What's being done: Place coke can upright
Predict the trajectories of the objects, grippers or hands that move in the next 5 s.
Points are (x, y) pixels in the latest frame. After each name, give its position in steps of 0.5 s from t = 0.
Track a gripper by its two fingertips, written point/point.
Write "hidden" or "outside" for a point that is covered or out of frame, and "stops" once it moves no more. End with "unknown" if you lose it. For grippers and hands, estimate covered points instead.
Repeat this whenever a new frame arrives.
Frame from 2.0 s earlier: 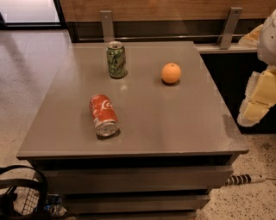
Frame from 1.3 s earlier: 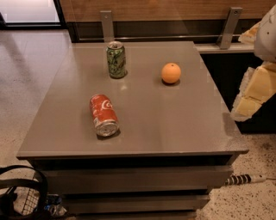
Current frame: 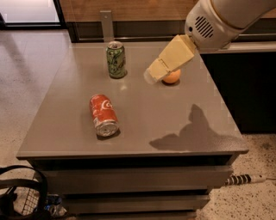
red coke can: (104, 115) (104, 115) (104, 115) (104, 115) (104, 115) (104, 115) (104, 115) (104, 115) (104, 115) (104, 115) (113, 110)
robot gripper: (149, 80)/(199, 38) (146, 78)/(197, 36) (136, 81)/(190, 41) (121, 88)/(179, 53) (106, 100)/(171, 73) (91, 101)/(161, 79) (78, 104)/(150, 82) (80, 110)/(147, 89) (84, 115)/(147, 95) (86, 119)/(140, 99) (99, 119)/(129, 108)

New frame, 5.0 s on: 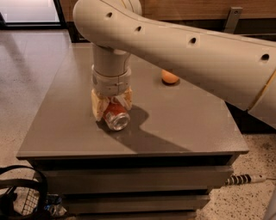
red coke can: (113, 110) (113, 110) (110, 111) (111, 109) (117, 103) (117, 88) (110, 79) (105, 83) (103, 84) (101, 82) (101, 86)
robot gripper: (99, 119)/(129, 108) (100, 119)/(127, 108) (97, 120)/(123, 109) (99, 118)/(124, 106) (106, 113)/(127, 98) (103, 98)/(121, 83) (97, 89)/(114, 74) (93, 93)/(109, 76) (92, 94)/(105, 76) (92, 93)/(103, 75) (93, 96)/(103, 77)

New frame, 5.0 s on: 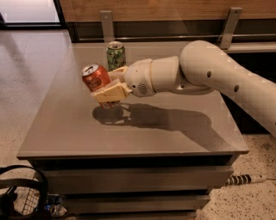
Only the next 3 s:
red coke can: (101, 86) (104, 91) (108, 96) (109, 97) (109, 97) stops
robot gripper: (93, 96)/(103, 77) (96, 101)/(106, 82) (100, 105)/(110, 87) (101, 107)/(111, 88) (100, 107)/(110, 89) (99, 107)/(109, 89) (98, 107)/(108, 89)

